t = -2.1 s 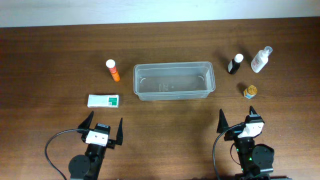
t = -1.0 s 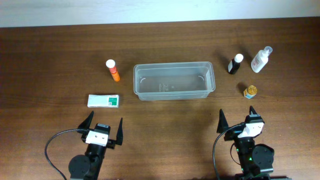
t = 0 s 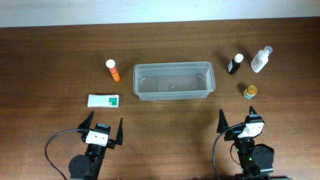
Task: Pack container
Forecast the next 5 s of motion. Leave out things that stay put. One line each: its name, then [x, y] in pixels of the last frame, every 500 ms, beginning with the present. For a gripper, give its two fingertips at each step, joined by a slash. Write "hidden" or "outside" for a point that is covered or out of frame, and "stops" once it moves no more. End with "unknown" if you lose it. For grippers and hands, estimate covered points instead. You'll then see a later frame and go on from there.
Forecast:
robot's right gripper: [222, 110]/[247, 108] [222, 110]/[247, 108] [217, 111]/[242, 106] [223, 105]/[252, 95] [246, 62]/[276, 59] [250, 65]/[275, 67] [246, 72]/[269, 80] [244, 81]/[265, 90] [239, 90]/[260, 97] [241, 90]/[257, 94] [243, 90]/[255, 93]

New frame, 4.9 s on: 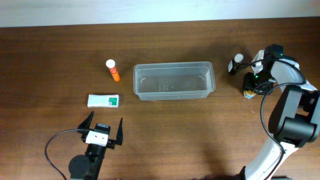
small jar with gold lid: [250, 92] [250, 92] [250, 92] [251, 82] [220, 73] [194, 73] [182, 79] [181, 83] [179, 85] [180, 87] [180, 89]
robot's right gripper: [243, 90]/[255, 93] [246, 91]/[252, 93] [245, 93]/[251, 94] [245, 80]/[251, 82] [213, 69]/[220, 70] [182, 70]/[190, 70] [178, 78]/[185, 78] [174, 81]/[181, 81] [174, 84]/[181, 84] [173, 85]/[183, 84] [177, 67]/[192, 65]

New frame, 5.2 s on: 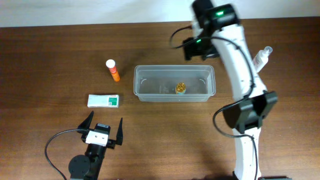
dark bottle with white cap: hidden [235, 64] [235, 64] [235, 64] [235, 65] [235, 64] [236, 58] [233, 56] [211, 72] [201, 75] [199, 76]
robot's right gripper: [190, 57]/[211, 55] [233, 51]/[252, 53] [226, 63]/[243, 64] [227, 64]/[240, 64] [229, 63]/[238, 64] [231, 65]/[236, 65] [236, 63]/[241, 63] [232, 52]/[238, 52] [204, 71]/[209, 71] [198, 75]/[203, 75] [198, 78]/[204, 77]

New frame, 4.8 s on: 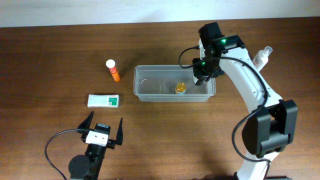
robot's right gripper: [197, 76]/[204, 75] [198, 80]/[204, 80] [201, 77]/[209, 77] [247, 42]/[264, 45] [269, 43]/[285, 46] [258, 48]/[273, 49] [253, 53]/[265, 54] [255, 54]/[262, 54] [257, 56]/[262, 57] [257, 59]/[262, 60] [269, 41]/[274, 42]

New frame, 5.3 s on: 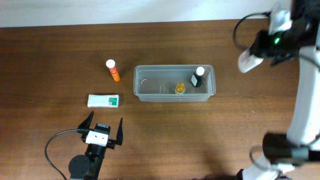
white spray bottle: [253, 57] [227, 76] [210, 80] [205, 82] [205, 84] stops
robot's right gripper: [250, 51]/[256, 52] [220, 69]/[226, 69] [207, 77]/[213, 77] [203, 75]/[209, 75] [201, 80]/[206, 81] [202, 82]/[207, 82] [201, 81]/[208, 81] [201, 70]/[216, 70] [243, 55]/[269, 63] [267, 64]/[290, 78] [267, 65]/[290, 79]

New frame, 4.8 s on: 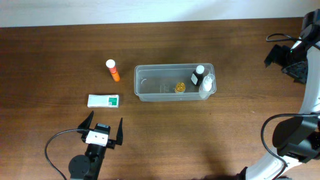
robot's left gripper: [94, 112]/[121, 118] [94, 112]/[121, 118] [93, 112]/[120, 118] [89, 106]/[119, 114] [89, 77]/[119, 88] [99, 73]/[124, 80] [83, 71]/[108, 64] [71, 100]/[81, 73] [78, 107]/[78, 81] [87, 109]/[91, 87] [92, 113]/[98, 91]

